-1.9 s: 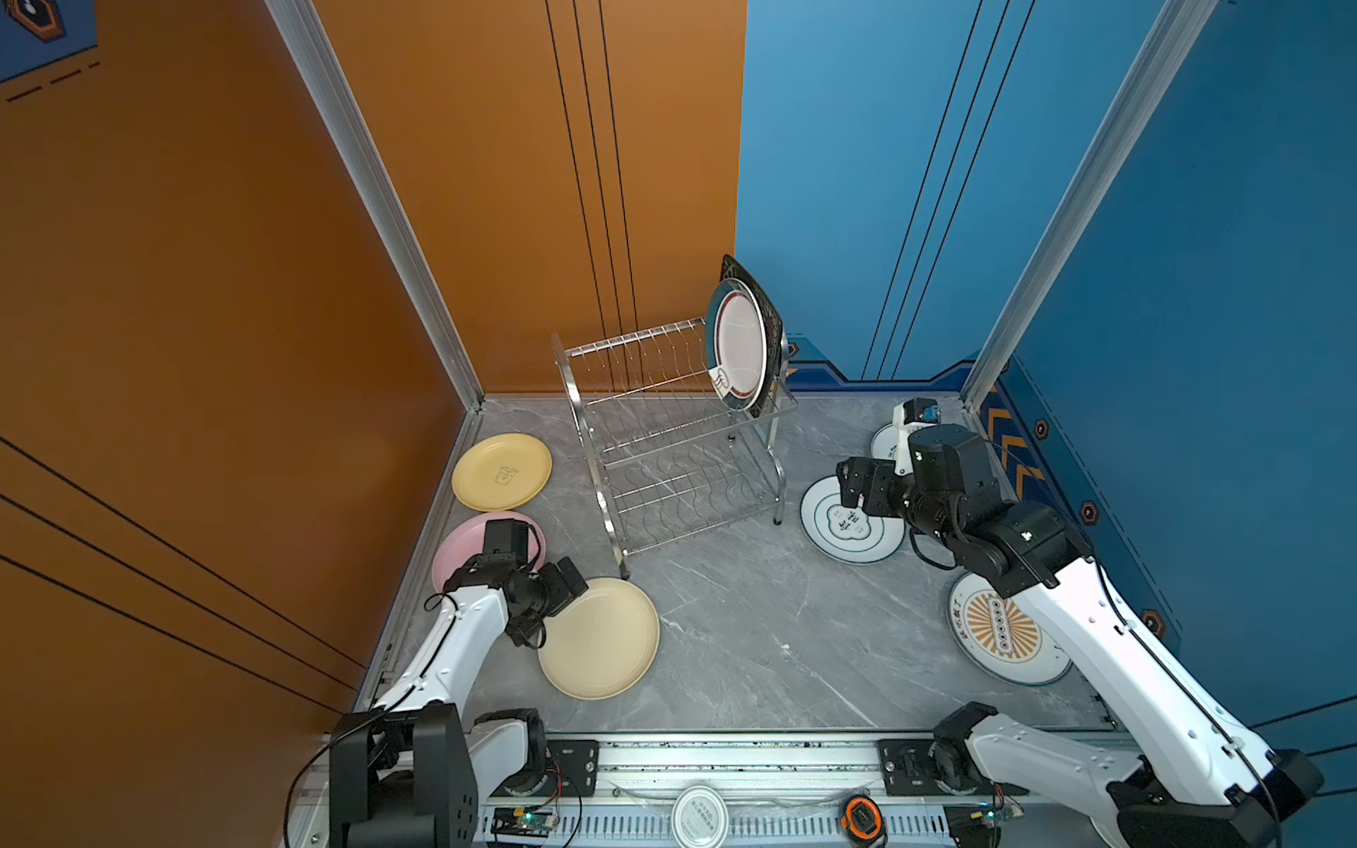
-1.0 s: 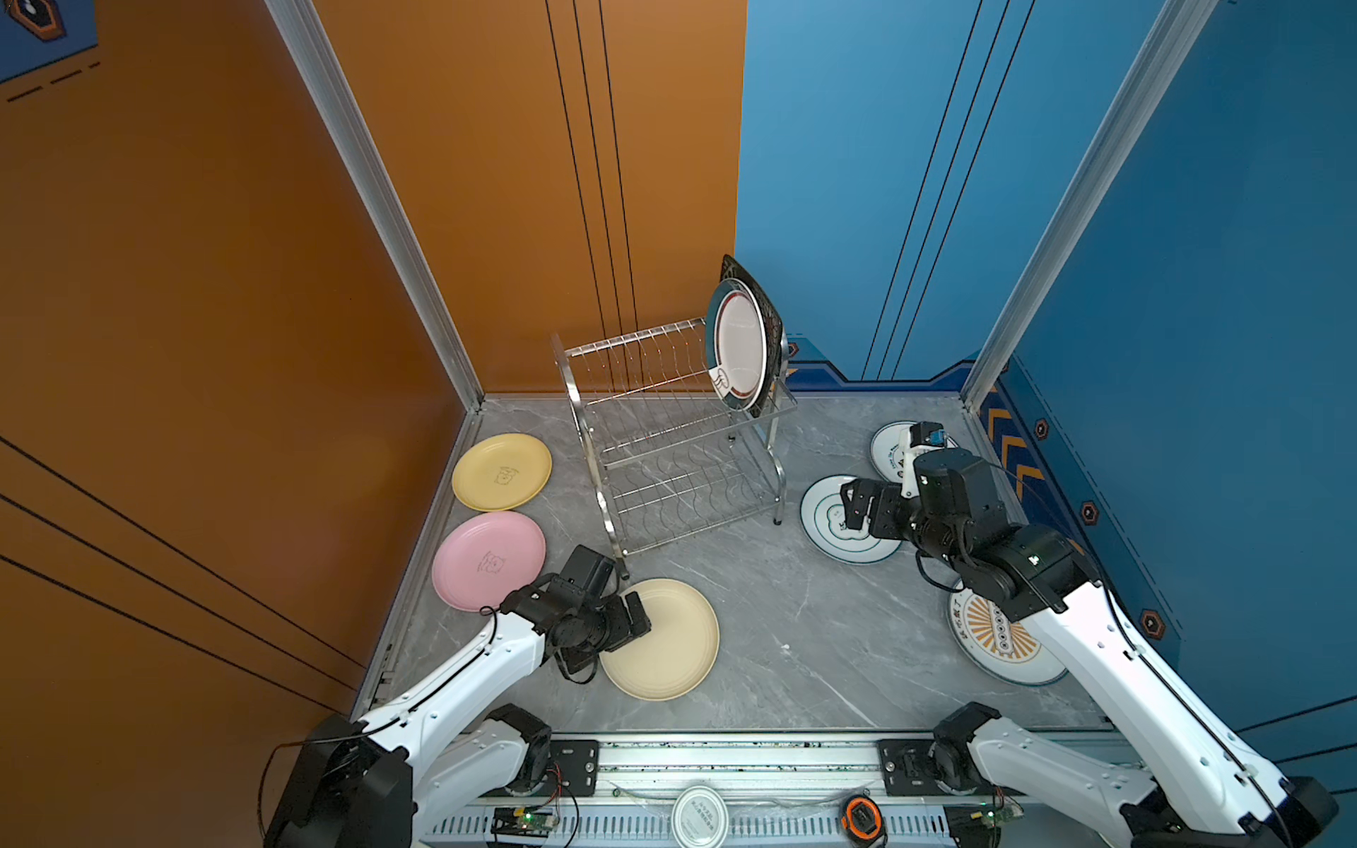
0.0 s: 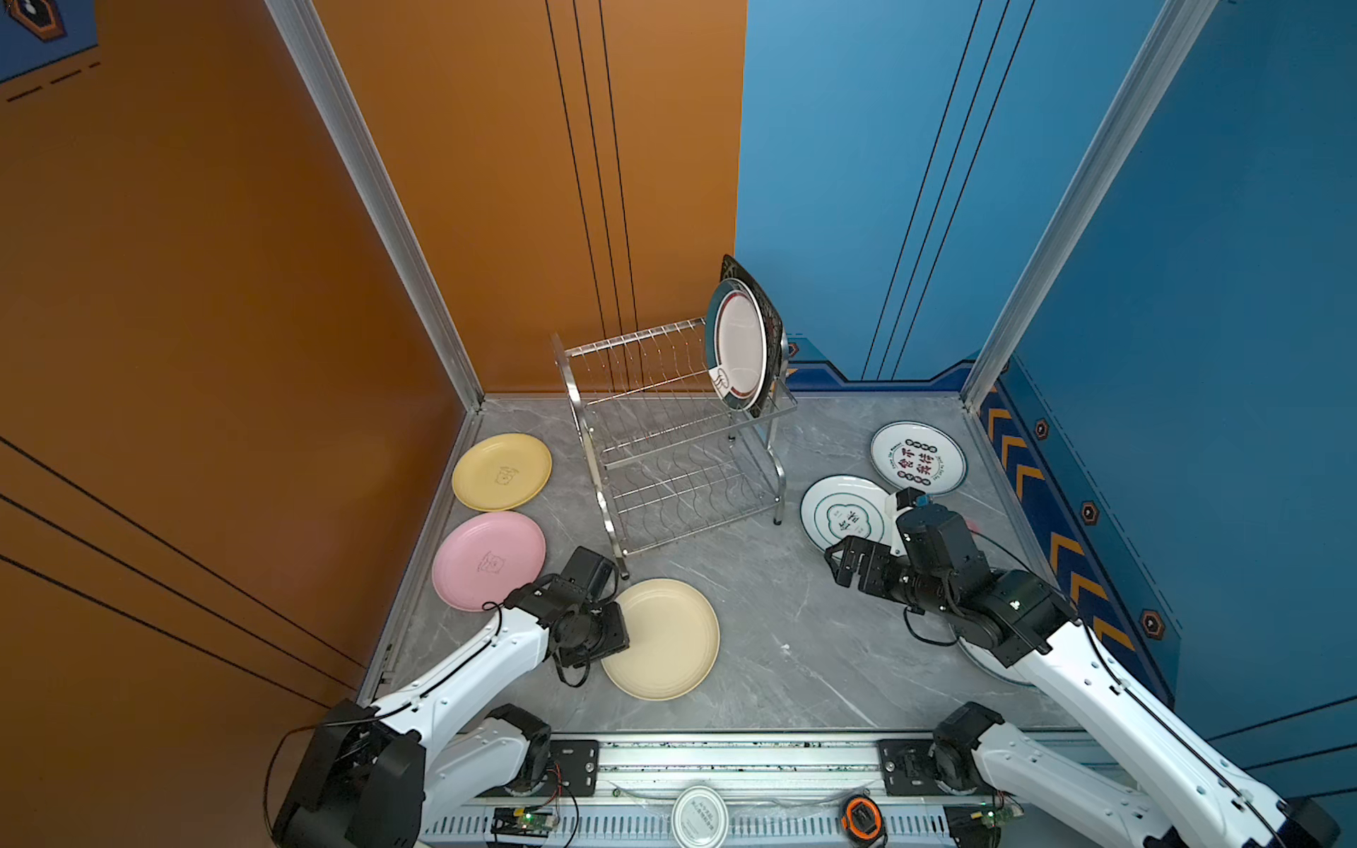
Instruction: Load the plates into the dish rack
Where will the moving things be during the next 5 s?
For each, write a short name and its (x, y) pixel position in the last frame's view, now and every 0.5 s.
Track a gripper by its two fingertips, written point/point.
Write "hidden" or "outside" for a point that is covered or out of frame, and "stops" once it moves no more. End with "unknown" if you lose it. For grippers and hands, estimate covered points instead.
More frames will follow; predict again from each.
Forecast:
cream plate: (659, 638) (673, 641) (691, 630) (712, 608) (723, 602) (735, 593) (754, 539) (768, 458) (725, 393) (699, 345) (698, 331)
robot's left gripper: (603, 649)/(628, 639) (615, 650)/(619, 649) (633, 643)/(635, 642) (657, 607)/(659, 607) (665, 605)/(667, 605) (658, 604)/(685, 599) (630, 588)/(679, 576) (615, 591)/(663, 575) (611, 596)/(658, 580) stops
robot's right gripper: (827, 554)/(879, 569) (822, 564)/(873, 579) (800, 577)/(848, 589) (751, 592)/(790, 598) (742, 585)/(756, 588) (751, 586)/(755, 587) (795, 530)/(801, 531) (797, 445)/(806, 444) (753, 361)/(763, 359) (710, 338)/(720, 336) (723, 316)/(733, 314)

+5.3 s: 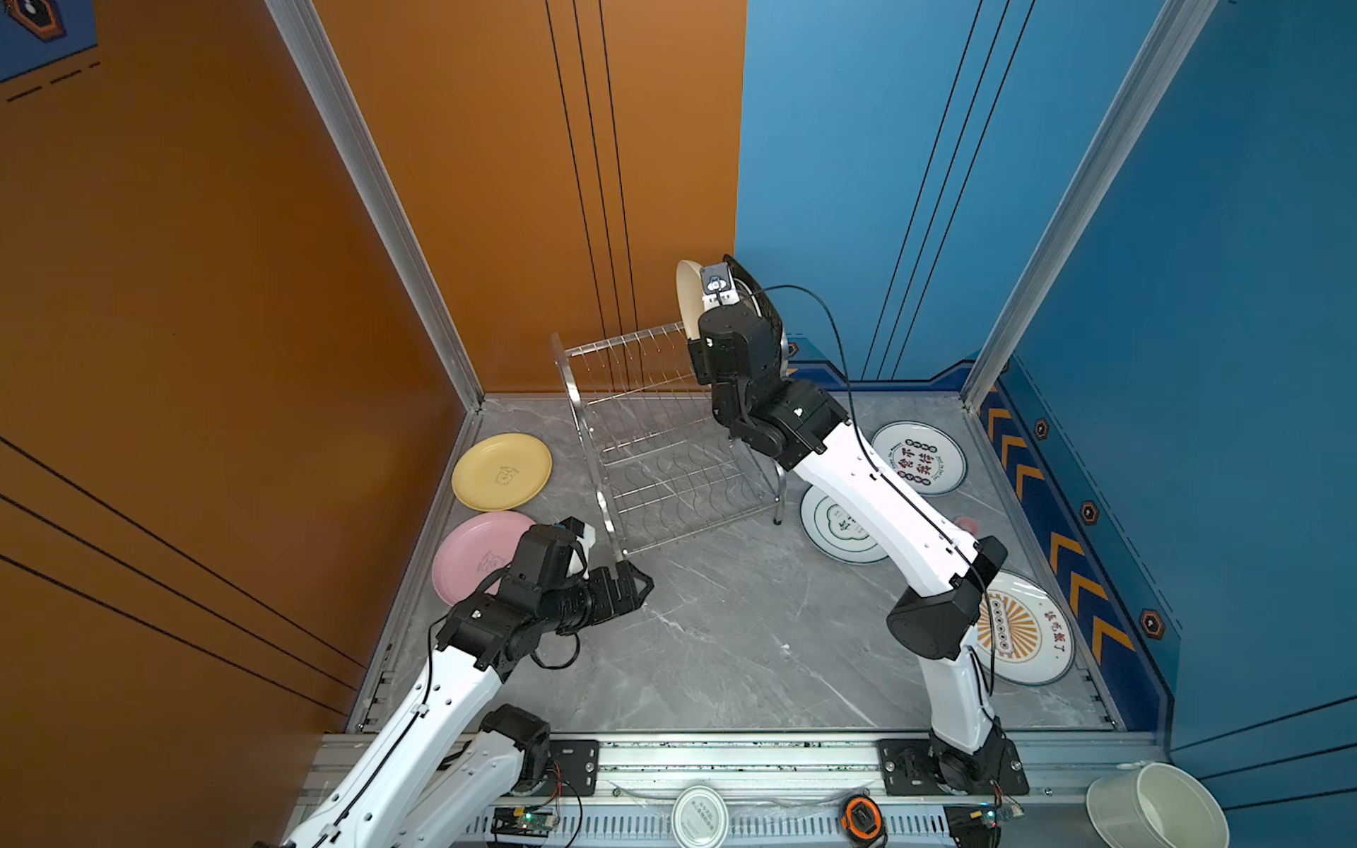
robot's left gripper: (606, 602)/(651, 583) (606, 602)/(651, 583) (606, 602)/(651, 583) (605, 602)/(651, 583) (605, 604)/(650, 586) (609, 607)/(656, 592) (616, 608)/(665, 595) (627, 605)/(676, 595) (637, 601)/(685, 590) stops
robot's right gripper: (725, 318)/(735, 316) (728, 322)/(737, 320) (725, 335)/(734, 333) (722, 344)/(745, 338) (725, 335)/(760, 327) (754, 379)/(795, 373) (836, 467)/(874, 469) (906, 497)/(946, 517) (886, 484)/(923, 508) (866, 460)/(899, 482) (842, 447)/(870, 462)

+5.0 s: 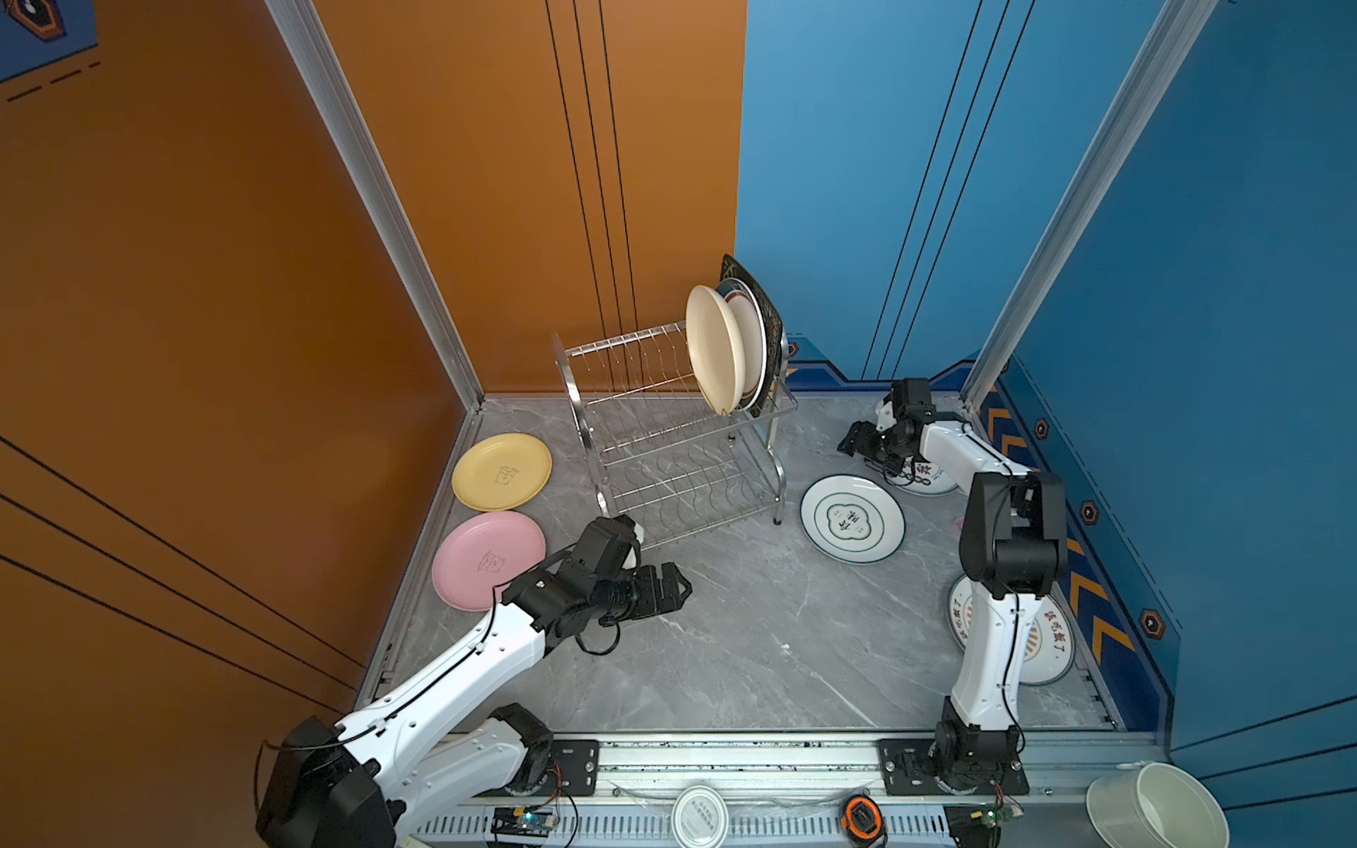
white plate with dark rim and emblem: (852, 517) (852, 517) (852, 522) (844, 555) (834, 593) (831, 607) (801, 612) (782, 614) (766, 617) (751, 619) (739, 613)
robot's left gripper: (643, 601)/(691, 589) (644, 602)/(691, 589) (648, 594)/(696, 582) (650, 590)/(698, 579) (660, 603)/(708, 598) (668, 613)/(717, 613) (670, 620)/(719, 621) (668, 631)/(718, 629) (665, 635)/(713, 632) (664, 636)/(712, 633) (656, 633)/(703, 627)
robot's right gripper: (840, 448)/(868, 462) (827, 448)/(856, 460) (819, 465)/(852, 475) (817, 498)/(851, 506) (815, 549)/(855, 557) (849, 576)/(893, 595) (815, 584)/(856, 597) (773, 594)/(811, 603) (787, 613)/(814, 622) (789, 613)/(797, 616) (784, 611)/(786, 612)

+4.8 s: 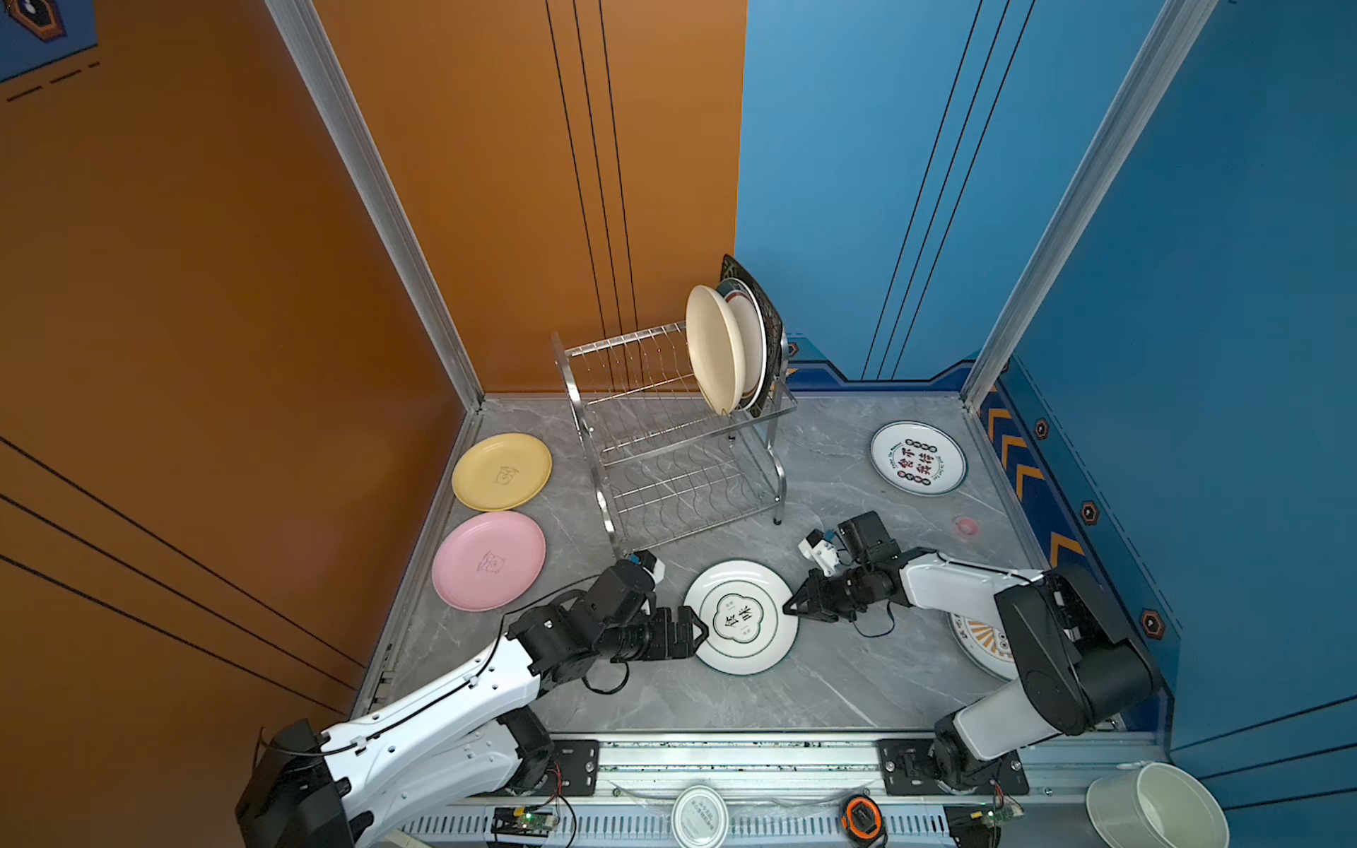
white plate with dark rim and emblem: (740, 617) (738, 606) (723, 589) (711, 582) (711, 575) (714, 565) (717, 555) (743, 499) (752, 438) (704, 368) (687, 337)
robot's left gripper: (659, 636)/(707, 632) (651, 627)/(696, 616) (663, 605)/(691, 594) (681, 586)/(688, 582) (685, 576)/(688, 574) (687, 572)/(690, 570) (652, 567)/(676, 550) (617, 572)/(652, 551) (615, 578)/(655, 559) stops
robot's right gripper: (786, 612)/(788, 613) (784, 602)/(786, 603) (771, 584)/(773, 584) (757, 578)/(759, 579) (741, 566)/(750, 571) (733, 561)/(735, 563) (741, 542)/(743, 543) (794, 492)/(798, 492) (779, 427)/(785, 426) (726, 357)/(734, 355) (711, 329)/(718, 327)

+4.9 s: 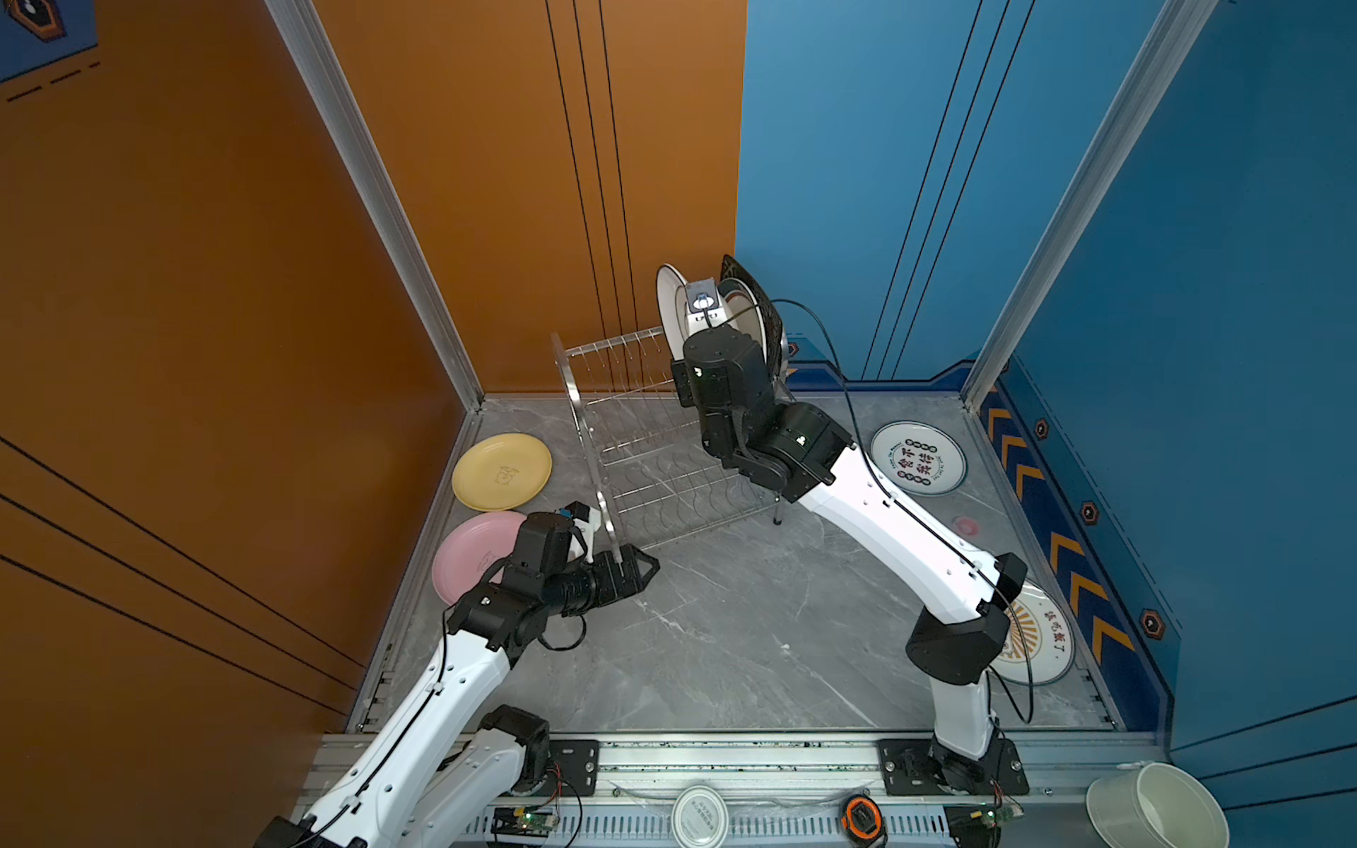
robot's right gripper: (709, 332)/(716, 331) (714, 323)/(721, 321) (712, 325)/(718, 324) (711, 336)/(718, 334) (707, 345)/(719, 342) (700, 348)/(730, 340) (724, 341)/(765, 332) (784, 421)/(825, 416) (878, 477)/(920, 485) (966, 553)/(1016, 589) (1020, 598)/(1062, 656)

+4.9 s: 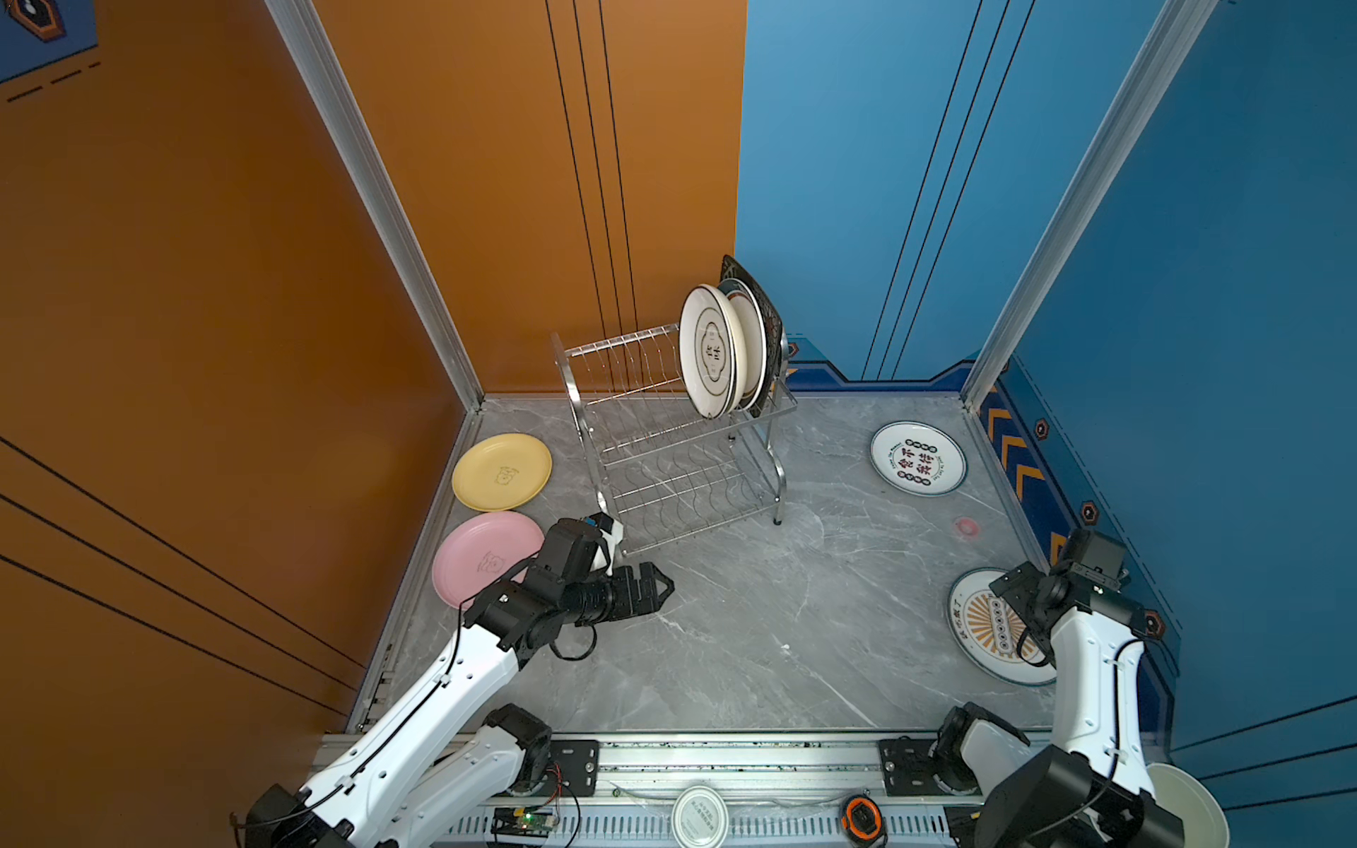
white plate with orange sunburst: (1009, 625) (1004, 621) (999, 617) (994, 613) (972, 597) (943, 592) (917, 600) (892, 611) (866, 619) (838, 620) (811, 621)
robot's right gripper: (1009, 593)/(1055, 649) (1053, 608)/(1086, 670) (1050, 607)/(1078, 667) (1030, 588)/(1059, 643) (996, 558)/(1035, 603) (946, 535)/(988, 568) (898, 536)/(939, 564) (913, 566)/(955, 601) (870, 578)/(909, 612) (818, 595)/(856, 626) (829, 612)/(854, 633)

